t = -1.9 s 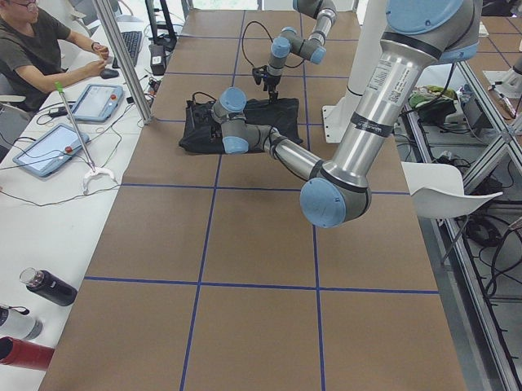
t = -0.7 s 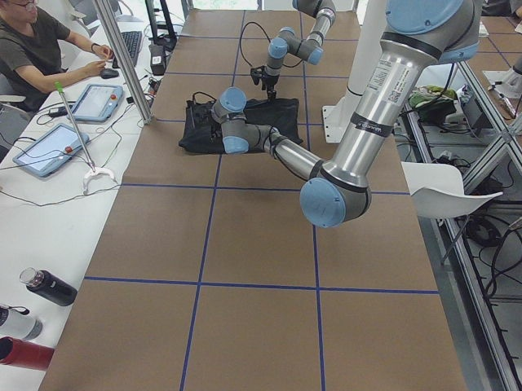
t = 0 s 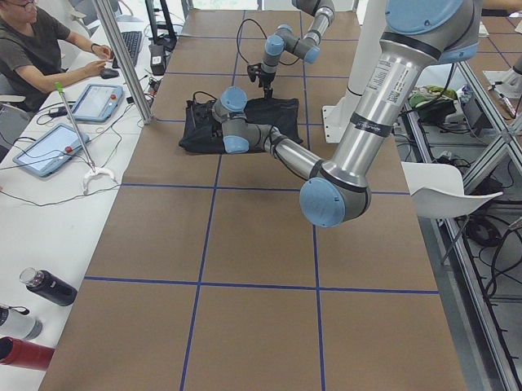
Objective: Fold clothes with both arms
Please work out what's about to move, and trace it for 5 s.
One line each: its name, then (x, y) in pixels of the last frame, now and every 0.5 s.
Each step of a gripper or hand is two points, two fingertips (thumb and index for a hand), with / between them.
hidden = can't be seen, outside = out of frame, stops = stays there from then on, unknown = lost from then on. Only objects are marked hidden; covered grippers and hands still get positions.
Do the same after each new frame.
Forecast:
robot's left gripper: (212, 135)/(208, 114) (212, 135)/(208, 114) (212, 136)/(209, 115) (212, 136)/(209, 115) (212, 137)/(208, 116) (212, 137)/(208, 116) (212, 135)/(209, 115) (212, 135)/(209, 114) (215, 128)/(212, 107) (228, 122)/(224, 101) (258, 126)/(252, 106)
robot's right gripper: (266, 97)/(261, 85) (265, 97)/(261, 84) (264, 97)/(260, 85) (258, 100)/(253, 88) (245, 103)/(241, 90) (236, 104)/(233, 92) (232, 101)/(229, 88) (229, 96)/(226, 84) (230, 94)/(227, 83) (241, 86)/(239, 78) (253, 76)/(254, 70)

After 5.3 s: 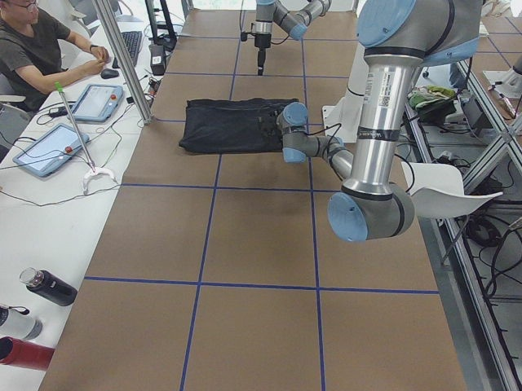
robot's left gripper: (278, 139)/(271, 120) (294, 152)/(287, 134) (299, 148)/(292, 130) (303, 145)/(296, 128) (304, 145)/(298, 129) (304, 147)/(298, 133) (301, 144)/(298, 137) (299, 138)/(299, 137) (299, 130)/(299, 130) stops
robot's right gripper: (260, 74)/(262, 70) (266, 75)/(267, 73) (266, 75)/(268, 73) (267, 75)/(269, 73) (268, 75)/(269, 73) (267, 75)/(269, 73) (267, 75)/(269, 73) (268, 75)/(269, 73) (274, 82)/(279, 80) (285, 94)/(289, 90) (289, 99)/(293, 92)

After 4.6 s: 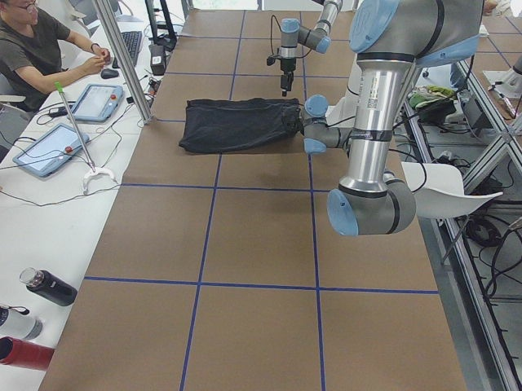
black garment: (239, 125) (239, 125) (239, 125) (239, 125) (239, 125) (239, 125) (239, 125) (239, 125) (241, 124) (244, 123) (252, 122)
robot's right gripper: (286, 96)/(291, 91) (289, 99)/(294, 93) (291, 102)/(295, 95) (291, 103)/(296, 96) (292, 104)/(296, 97) (293, 104)/(296, 99) (293, 104)/(295, 101) (294, 104)/(295, 102) (294, 102)/(294, 102) (300, 94)/(300, 94) (309, 89)/(309, 89)

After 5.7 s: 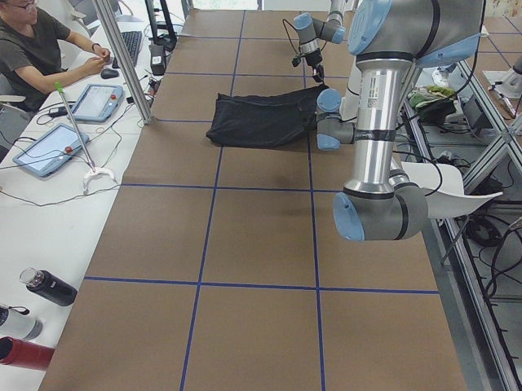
black garment: (266, 119) (257, 119) (248, 118) (242, 119) (238, 120) stops
robot's left gripper: (323, 122)/(322, 122) (310, 110)/(310, 110) (270, 101)/(270, 100) (228, 114)/(228, 113) (216, 119)/(216, 119) (212, 120)/(212, 120) (211, 124)/(210, 116) (207, 129)/(204, 110) (210, 140)/(208, 120) (201, 155)/(203, 135) (181, 179)/(187, 159)
robot's right gripper: (324, 87)/(324, 87) (302, 79)/(302, 79) (276, 71)/(276, 71) (252, 70)/(252, 70) (235, 77)/(236, 77) (231, 77)/(231, 77) (220, 77)/(226, 76) (214, 74)/(225, 72) (214, 65)/(224, 64) (215, 47)/(222, 42) (226, 35)/(227, 28)

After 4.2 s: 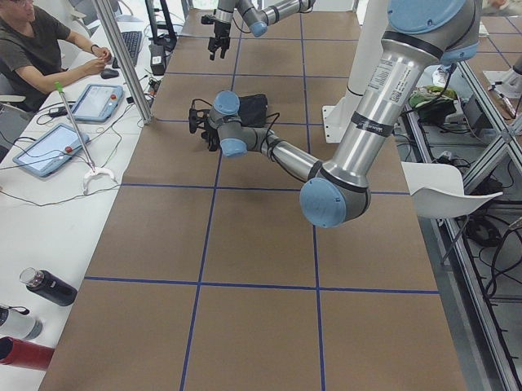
robot's left gripper: (210, 146)/(210, 126) (193, 160)/(197, 140) (174, 187)/(181, 167) (165, 186)/(177, 167) (169, 204)/(180, 185) (172, 236)/(187, 216) (180, 267)/(200, 246) (208, 282)/(224, 256) (219, 292)/(232, 264) (215, 289)/(228, 261) (212, 286)/(226, 259)
robot's right gripper: (213, 59)/(223, 57) (218, 44)/(222, 37) (229, 30)/(230, 23) (235, 20)/(236, 14) (239, 14)/(241, 8) (248, 12)/(248, 6) (252, 12)/(251, 6) (256, 12)/(256, 6) (263, 14)/(263, 8) (264, 11)/(263, 5) (265, 5)/outside

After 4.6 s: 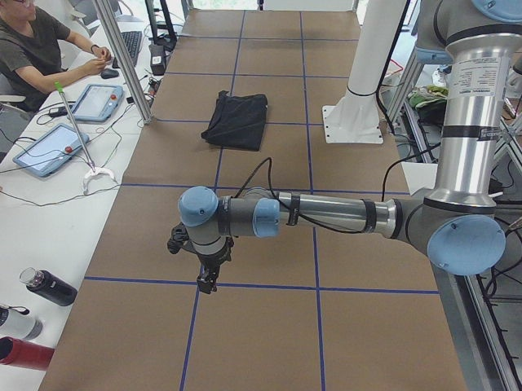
hand on the left: (101, 58)/(107, 59) (97, 55)/(103, 57) (93, 53)/(99, 55) (90, 51)/(96, 54) (94, 54)/(100, 57) (99, 57)/(104, 59) (100, 57)/(105, 59) (100, 57)/(104, 59) (99, 55)/(104, 57) stops
robot's left gripper: (214, 288)/(228, 261) (212, 286)/(226, 259) (211, 285)/(225, 258) (212, 282)/(221, 254) stops
robot's right gripper: (264, 9)/(263, 3) (266, 3)/outside (270, 0)/outside (271, 1)/outside (270, 0)/outside (268, 0)/outside outside stops

